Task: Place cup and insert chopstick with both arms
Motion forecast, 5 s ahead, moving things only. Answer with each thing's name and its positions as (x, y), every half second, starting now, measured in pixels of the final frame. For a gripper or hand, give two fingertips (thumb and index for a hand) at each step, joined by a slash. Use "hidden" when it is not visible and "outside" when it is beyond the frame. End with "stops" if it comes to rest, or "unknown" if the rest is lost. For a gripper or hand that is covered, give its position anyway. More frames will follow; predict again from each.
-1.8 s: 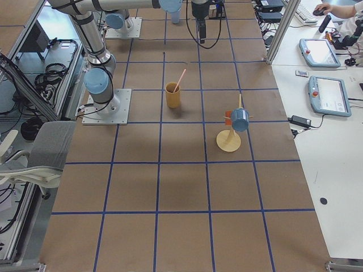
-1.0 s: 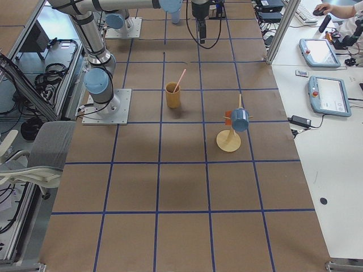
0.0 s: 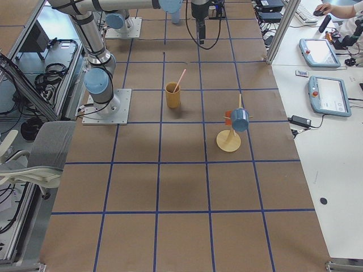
person's hand: (322, 14)/(315, 10) (322, 14)/(315, 10) (322, 14)/(315, 10) (322, 14)/(315, 10) (326, 14)/(320, 10) (334, 15)/(331, 11) (336, 19)/(332, 15) (337, 22)/(332, 19) stops
robot's left gripper: outside outside outside outside outside outside outside outside (179, 1)/(177, 7) (176, 6)/(175, 12) (174, 10)/(174, 15)
robot's right gripper: (200, 32)/(202, 44) (200, 32)/(202, 44) (199, 33)/(201, 45) (193, 40)/(197, 51) (187, 52)/(194, 61) (183, 61)/(189, 70) (178, 68)/(186, 76) (177, 72)/(184, 79) (178, 75)/(185, 82) (180, 73)/(186, 80) (181, 74)/(186, 79)

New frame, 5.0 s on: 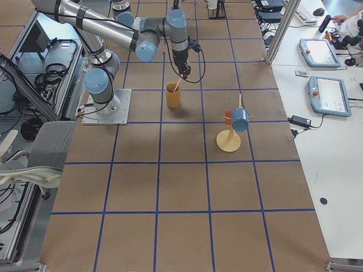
pink chopstick: (177, 86) (177, 86) (178, 84) (179, 79) (180, 74) (184, 68) (189, 63) (194, 59) (200, 56) (205, 51) (209, 45)
robot's left gripper: (174, 11)/(174, 15) (174, 14)/(174, 14) (180, 9)/(180, 10) (187, 14)/(188, 14) (194, 22)/(194, 22) (203, 34)/(203, 35) (203, 48)/(203, 48) (199, 53)/(200, 53) (199, 46)/(205, 50) (201, 22)/(205, 28) outside
robot's right gripper: (181, 74)/(186, 79) (184, 75)/(186, 77) (184, 75)/(185, 76) (186, 70)/(187, 71) (187, 61)/(188, 62) (188, 55)/(189, 56) (196, 48)/(197, 49) (204, 45)/(205, 46) (208, 43)/(208, 44) (213, 38)/(214, 39) (215, 31)/(215, 32)

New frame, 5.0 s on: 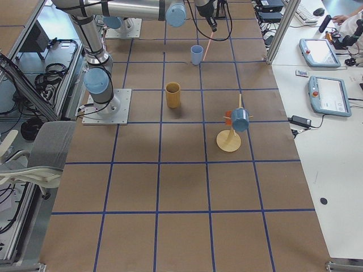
pink chopstick: (209, 44) (207, 38) (205, 36) (204, 40) (202, 44) (202, 46) (201, 48) stops
robot's right gripper: (215, 30)/(215, 31) (213, 20)/(214, 21) (210, 22)/(210, 23) (208, 27)/(209, 28) (206, 32)/(207, 32) (206, 33)/(206, 34) (204, 33)/(206, 36) (205, 26)/(210, 34) (206, 21)/(211, 31) (205, 24)/(208, 35) (200, 28)/(203, 39)

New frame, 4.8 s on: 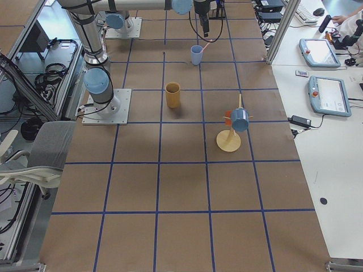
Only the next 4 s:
robot's right gripper: (203, 26)/(206, 37) (197, 30)/(199, 41) (195, 34)/(196, 45) (196, 35)/(197, 46) stops

